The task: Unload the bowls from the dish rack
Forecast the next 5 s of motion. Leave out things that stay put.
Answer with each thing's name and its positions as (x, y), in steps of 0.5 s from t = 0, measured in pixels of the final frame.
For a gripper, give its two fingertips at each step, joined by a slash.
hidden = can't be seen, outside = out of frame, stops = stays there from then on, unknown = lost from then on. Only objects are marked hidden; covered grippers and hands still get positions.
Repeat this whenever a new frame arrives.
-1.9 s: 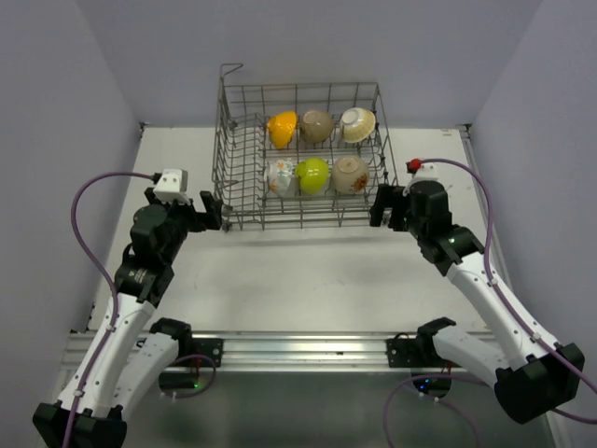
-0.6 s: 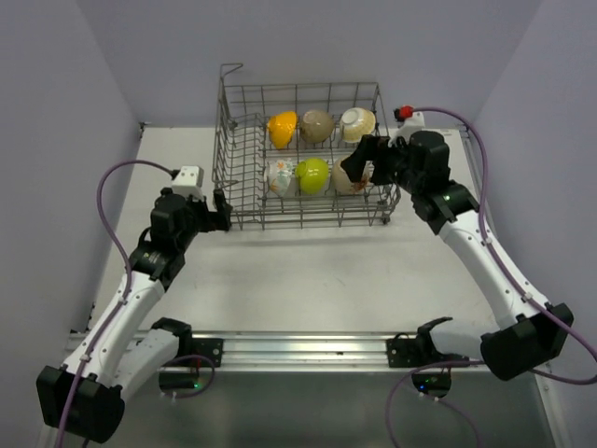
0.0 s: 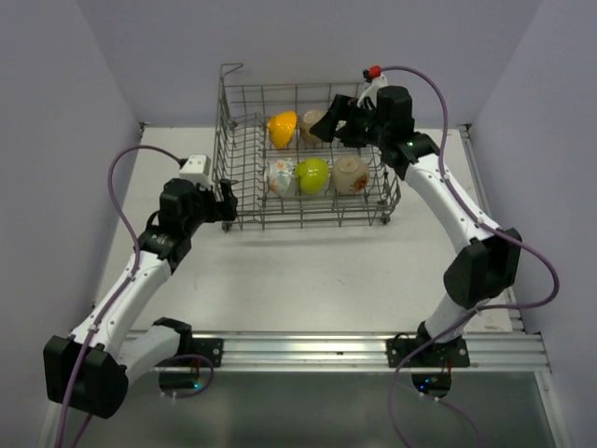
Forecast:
white floral bowl: (282, 177) (282, 177) (282, 177) (282, 177) (282, 177) (280, 177) (279, 176) (279, 172) (279, 168) (279, 166) (273, 154)
robot's left gripper: (203, 198)/(236, 199) (210, 204)/(239, 205) (215, 205)/(236, 205) (217, 204)/(223, 203) stops
robot's right gripper: (312, 130)/(335, 133) (295, 146)/(316, 151) (291, 156)/(310, 161) (280, 165)/(298, 169) (278, 168)/(288, 172) (277, 169)/(280, 172) (276, 166)/(278, 168) (277, 158)/(278, 159) (278, 154)/(278, 156) (278, 153)/(279, 155) (275, 137)/(276, 139)

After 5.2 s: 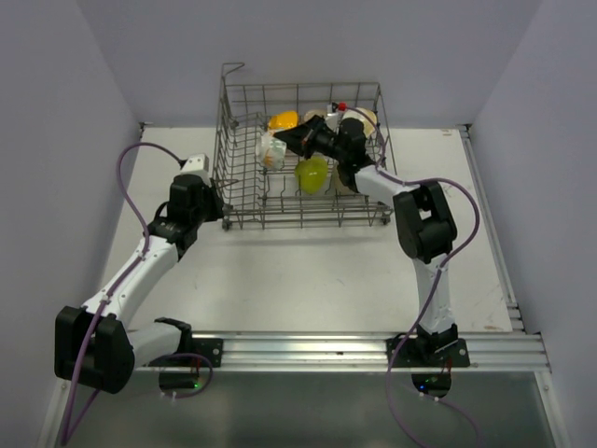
white floral bowl: (271, 150) (279, 140) (310, 133) (357, 134) (398, 146) (421, 159) (430, 166) (435, 172) stops
robot's left gripper: (216, 203)/(222, 203) (211, 205)/(235, 204) (206, 205)/(238, 205) (209, 206)/(240, 207) (210, 206)/(242, 208) stops
robot's right gripper: (275, 135)/(275, 137) (278, 122)/(278, 124) (307, 120)/(308, 121) (351, 122)/(353, 123) (390, 132)/(392, 133) (406, 149)/(408, 149) (415, 158)/(417, 158) (421, 165)/(423, 166) (420, 165)/(428, 167) (410, 168)/(432, 172) (410, 133)/(439, 145)

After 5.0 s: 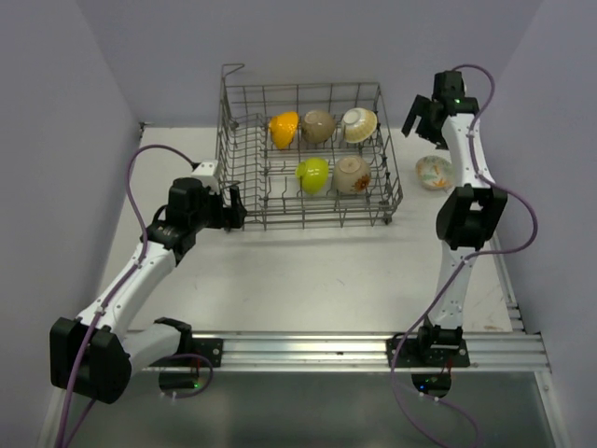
robot's right gripper: (409, 136)/(438, 147) (382, 106)/(411, 118) (328, 144)/(348, 156) (311, 156)/(331, 166) (306, 157)/(330, 166) (308, 161)/(335, 168) (303, 167)/(329, 174) (308, 169)/(327, 174) (308, 166)/(318, 171) (307, 165)/(312, 170) (304, 158)/(306, 162)

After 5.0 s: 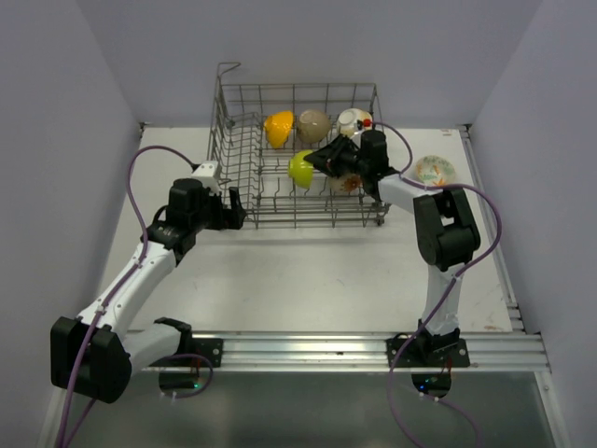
lime green bowl: (302, 169) (300, 164) (294, 153) (310, 123) (374, 117) (417, 152) (436, 166) stops
robot's right gripper: (304, 158)/(306, 161) (305, 155)/(306, 157) (296, 142)/(296, 143) (303, 114)/(304, 115) (374, 102)/(376, 103) (406, 140)/(408, 141) (423, 153)/(425, 154) (424, 148)/(426, 149) (422, 160)/(423, 161) (413, 161)/(433, 167) (418, 130)/(447, 144)

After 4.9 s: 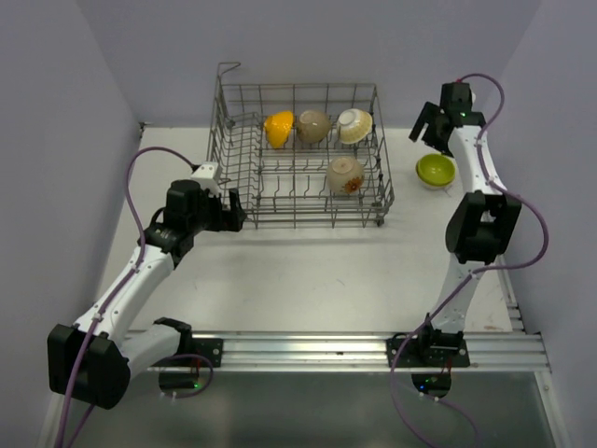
beige bowl with flower: (345, 175) (345, 175) (345, 175) (345, 175) (345, 175) (345, 177) (344, 177) (338, 174) (333, 175) stops
wire dish rack: (298, 157) (298, 157) (298, 157) (298, 157) (298, 157) (298, 157) (298, 157) (296, 156) (287, 155) stops
robot's left gripper: (214, 211)/(245, 214) (214, 211)/(245, 214) (214, 211)/(245, 214) (215, 211)/(246, 215) (216, 211)/(246, 215) (216, 211)/(246, 215) (216, 212)/(246, 215) (216, 212)/(246, 215) (221, 212)/(250, 216) (219, 211)/(249, 215) (199, 181)/(233, 181)
robot's right gripper: (417, 141)/(444, 152) (394, 124)/(423, 137) (341, 144)/(367, 153) (340, 157)/(365, 165) (344, 157)/(373, 163) (338, 168)/(367, 172) (335, 169)/(363, 176) (330, 167)/(355, 176) (311, 166)/(333, 173) (315, 151)/(341, 157) (328, 168)/(357, 177)

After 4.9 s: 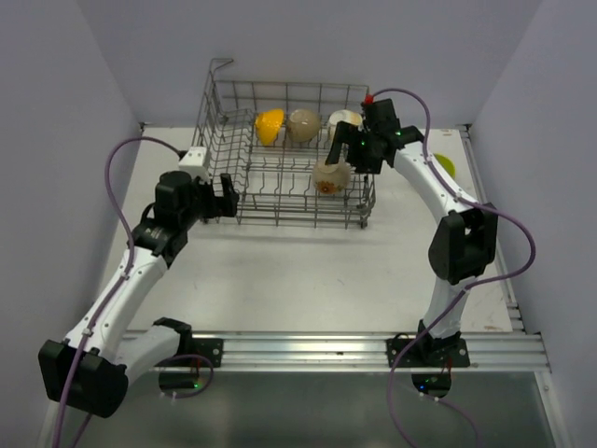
beige bowl with flower: (331, 175) (331, 175) (331, 175) (332, 178) (332, 180) (333, 180) (333, 179) (330, 177) (328, 176) (325, 176) (319, 170)
robot's left gripper: (205, 193)/(237, 195) (175, 168)/(208, 164) (191, 162)/(193, 161) (196, 169)/(196, 169) (196, 175)/(197, 175) (197, 176)/(198, 176) (200, 176)/(200, 176) stops
robot's right gripper: (328, 162)/(356, 170) (328, 174)/(356, 183) (327, 177)/(355, 185) (331, 176)/(360, 185) (332, 177)/(361, 188) (325, 191)/(355, 201) (324, 195)/(350, 208) (325, 165)/(351, 177) (319, 161)/(345, 172) (323, 160)/(338, 170) (316, 162)/(317, 162)

